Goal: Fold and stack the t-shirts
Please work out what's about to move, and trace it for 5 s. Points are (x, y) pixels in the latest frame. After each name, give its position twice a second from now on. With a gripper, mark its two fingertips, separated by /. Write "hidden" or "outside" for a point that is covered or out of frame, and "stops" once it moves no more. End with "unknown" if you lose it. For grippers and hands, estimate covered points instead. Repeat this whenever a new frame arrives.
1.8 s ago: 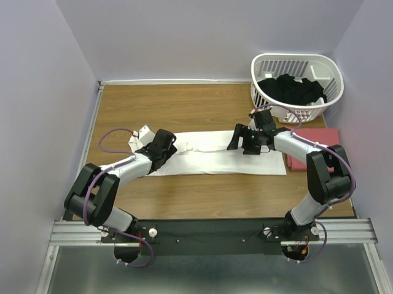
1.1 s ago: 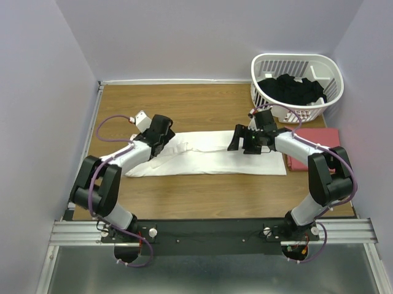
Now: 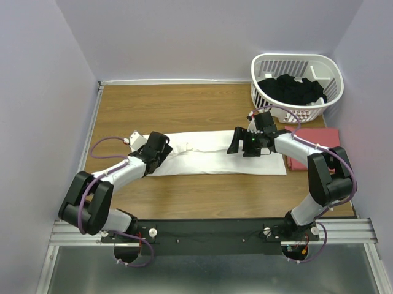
white t-shirt: (210, 154) (210, 154) (210, 154) (210, 154) (210, 154) (201, 152) (196, 155) (195, 159) (195, 159) (194, 160) (195, 163)
robot's left gripper: (155, 163)/(167, 149) (156, 156)/(167, 142) (153, 148)/(163, 134) (148, 140)/(159, 127) (136, 170)/(146, 157) (131, 153)/(139, 140) (137, 116)/(148, 108) (140, 97)/(155, 90) (165, 142)/(180, 137) (167, 136)/(179, 132) (154, 122)/(164, 118)
robot's right gripper: (228, 152)/(242, 155) (228, 152)/(242, 155) (227, 153)/(241, 155) (228, 153)/(242, 155) (246, 156)/(255, 158) (242, 162)/(252, 164) (214, 190)/(226, 191) (224, 164)/(233, 163) (225, 174)/(231, 173) (222, 181)/(228, 180) (220, 184)/(226, 183)

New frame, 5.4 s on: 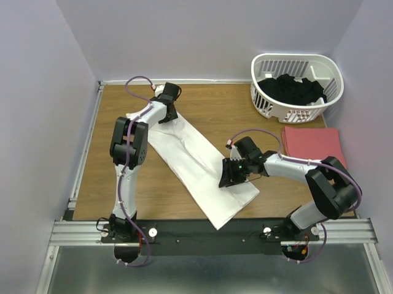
white t-shirt: (196, 166) (207, 158) (208, 157) (208, 157) (205, 156) (203, 156) (200, 156) (200, 156) (200, 156) (200, 161) (199, 142)
robot's left gripper: (163, 122)/(170, 119) (191, 109)/(201, 107) (182, 83)/(197, 80) (179, 148)/(195, 146) (181, 198)/(197, 196) (179, 211)/(193, 210) (177, 221)/(186, 220) (178, 219)/(186, 218) (185, 216)/(185, 216) (184, 222)/(184, 222) (177, 165)/(177, 165)
robot's right gripper: (219, 186)/(225, 185) (215, 184)/(223, 185) (215, 169)/(224, 169) (238, 183)/(248, 183) (244, 200)/(250, 201) (234, 207)/(234, 207) (227, 210)/(227, 210) (226, 210)/(226, 210) (227, 211)/(227, 211) (231, 217)/(231, 217) (225, 160)/(225, 160)

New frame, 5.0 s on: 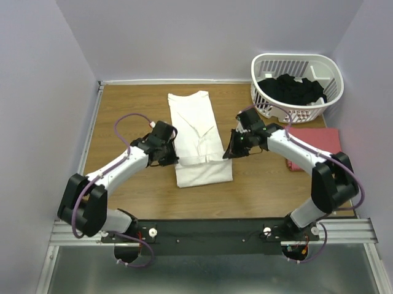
robot's left gripper: (177, 161)/(177, 161) (174, 143)/(174, 143) (172, 142)/(175, 141) (174, 137)/(185, 134) (192, 159)/(194, 159) (194, 163)/(195, 162) (186, 168)/(190, 167) (176, 174)/(179, 173) (172, 171)/(175, 169) (162, 161)/(172, 157) (167, 166)/(176, 162)
robot's right gripper: (225, 158)/(225, 158) (220, 140)/(220, 140) (220, 142)/(222, 142) (214, 137)/(219, 136) (209, 148)/(210, 148) (205, 137)/(205, 137) (210, 129)/(212, 129) (217, 172)/(218, 172) (219, 168)/(221, 169) (188, 172)/(190, 174) (196, 164)/(199, 166)

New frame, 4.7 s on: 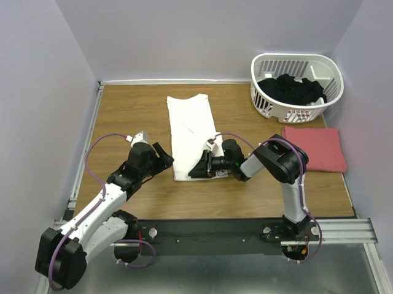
white t-shirt: (196, 138) (196, 138) (196, 138) (196, 138) (196, 138) (196, 138) (196, 146) (198, 159) (201, 166) (198, 153) (193, 150)
robot's left gripper: (161, 164)/(173, 159) (168, 170)/(178, 166) (167, 174)/(182, 170) (168, 176)/(183, 172) (168, 179)/(181, 177) (175, 179)/(179, 179) (180, 179)/(180, 179) (191, 230)/(191, 230) (179, 179)/(179, 179) (168, 150)/(168, 150) (160, 140)/(160, 140)
robot's right gripper: (189, 175)/(191, 177) (207, 159)/(214, 160) (224, 172)/(233, 173) (222, 174)/(227, 174) (226, 174)/(226, 174) (225, 174)/(225, 174) (226, 175)/(226, 175) (249, 213)/(249, 213) (237, 163)/(237, 163) (224, 133)/(224, 133) (213, 122)/(213, 122)

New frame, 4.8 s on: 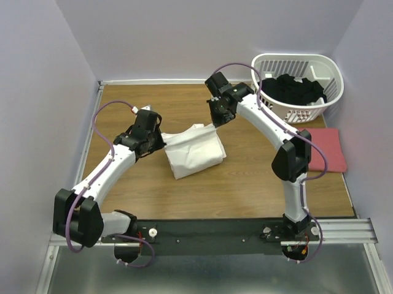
robot's left gripper: (162, 144)/(162, 144) (159, 141)/(162, 140) (157, 133)/(162, 131) (165, 139)/(166, 139) (164, 132)/(171, 129) (176, 161)/(176, 161) (174, 165)/(174, 165) (171, 166)/(172, 166) (199, 151)/(211, 153) (213, 159)/(225, 163) (212, 162)/(219, 164)
robot's right gripper: (217, 126)/(217, 126) (212, 124)/(216, 124) (206, 123)/(214, 123) (207, 149)/(210, 153) (206, 142)/(209, 145) (192, 158)/(194, 162) (197, 120)/(200, 123) (197, 119)/(202, 122) (229, 122)/(245, 126) (258, 141)/(277, 148) (250, 151)/(267, 157)

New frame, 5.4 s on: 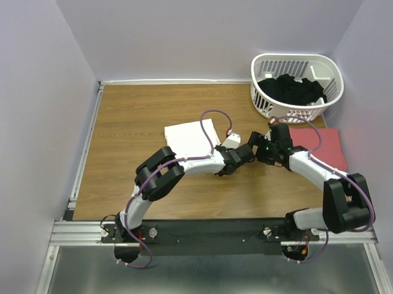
white t-shirt: (193, 146) (196, 149) (199, 154) (227, 152) (264, 145) (293, 143) (305, 145) (309, 145) stops
robot's left gripper: (214, 162)/(214, 162) (215, 165)/(215, 165) (220, 166)/(220, 166) (204, 141)/(219, 144) (154, 131)/(170, 130) (147, 129)/(164, 127) (146, 129)/(163, 128) (145, 130)/(162, 128) (143, 129)/(160, 127) (129, 124)/(147, 120) (81, 137)/(104, 127)
robot's right gripper: (241, 153)/(257, 158) (219, 141)/(228, 149) (208, 156)/(208, 156) (238, 152)/(238, 152) (277, 139)/(277, 139) (304, 134)/(304, 134) (317, 141)/(317, 141) (319, 146)/(327, 145) (329, 135)/(350, 139) (336, 114)/(360, 130) (335, 137)/(362, 146)

